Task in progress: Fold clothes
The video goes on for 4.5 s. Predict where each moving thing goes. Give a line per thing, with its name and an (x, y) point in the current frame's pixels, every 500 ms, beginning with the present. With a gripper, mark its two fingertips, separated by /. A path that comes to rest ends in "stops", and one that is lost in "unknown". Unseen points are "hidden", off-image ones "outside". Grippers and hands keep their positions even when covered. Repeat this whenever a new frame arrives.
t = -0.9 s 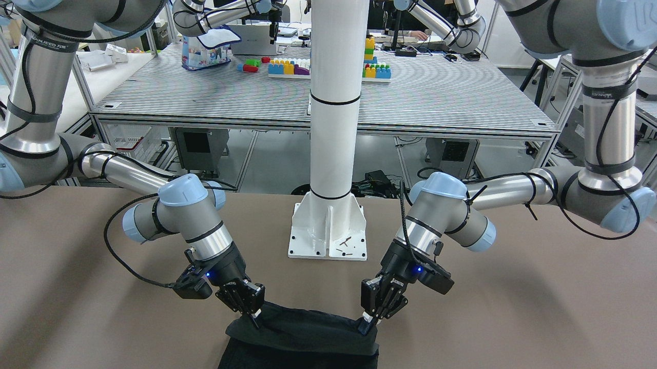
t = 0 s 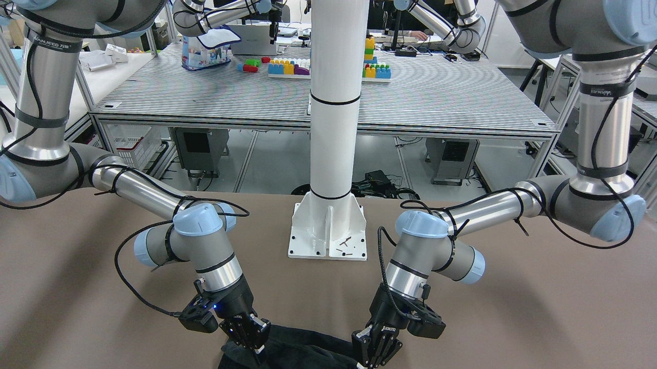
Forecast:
left gripper: (259, 365)/(263, 363) (256, 359)/(274, 360) (256, 353)/(288, 357) (280, 348)/(314, 354) outside outside outside outside outside outside

